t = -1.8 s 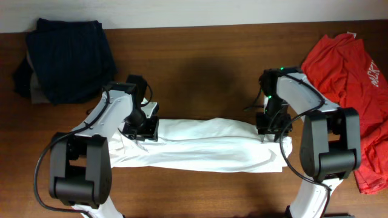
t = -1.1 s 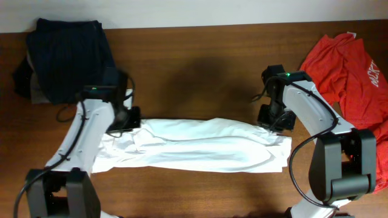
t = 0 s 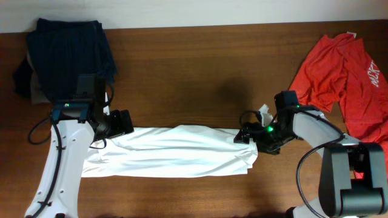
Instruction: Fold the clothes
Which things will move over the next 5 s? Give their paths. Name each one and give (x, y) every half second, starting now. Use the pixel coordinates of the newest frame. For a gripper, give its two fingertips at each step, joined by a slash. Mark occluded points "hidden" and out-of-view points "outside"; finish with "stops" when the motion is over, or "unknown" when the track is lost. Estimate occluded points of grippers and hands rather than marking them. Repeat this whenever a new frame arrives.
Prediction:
white t-shirt: (171, 152) (194, 145) (189, 147) (179, 150) (179, 150) (182, 147) (185, 147) (191, 147) (196, 147) (198, 148) (203, 151)
robot's left gripper: (97, 136)/(128, 127) (97, 135)/(128, 126) (97, 136)/(128, 126) (97, 136)/(128, 126) (87, 141)/(117, 128) (96, 151)/(117, 135) (130, 156)/(138, 151) (138, 133)/(138, 133) (206, 141)/(214, 142) (212, 136)/(225, 139) (187, 113)/(216, 119)
robot's right gripper: (236, 142)/(254, 149) (293, 132)/(293, 132) (215, 136)/(215, 136) (205, 138)/(221, 138) (206, 149)/(229, 146) (285, 106)/(310, 121) stops

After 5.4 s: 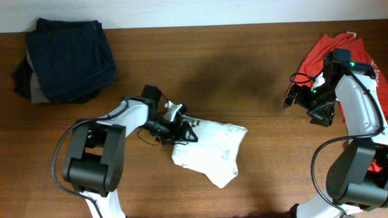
white t-shirt: (209, 150) (139, 73) (87, 36) (71, 48) stops
robot's left gripper: (180, 142)/(195, 139) (100, 60)/(101, 60) (54, 50)/(57, 49) (36, 90)/(74, 74) (92, 132)/(134, 139) (92, 133)/(134, 140) (92, 133)/(135, 140) (92, 133)/(135, 140) (95, 125)/(137, 134) (117, 137)/(146, 141) (109, 139)/(138, 139)
robot's right gripper: (285, 106)/(310, 121) (285, 106)/(310, 121) (285, 106)/(310, 121) (285, 100)/(309, 114) (297, 143)/(331, 151) (289, 159)/(325, 154) (267, 130)/(298, 123) (262, 135)/(291, 129) stops

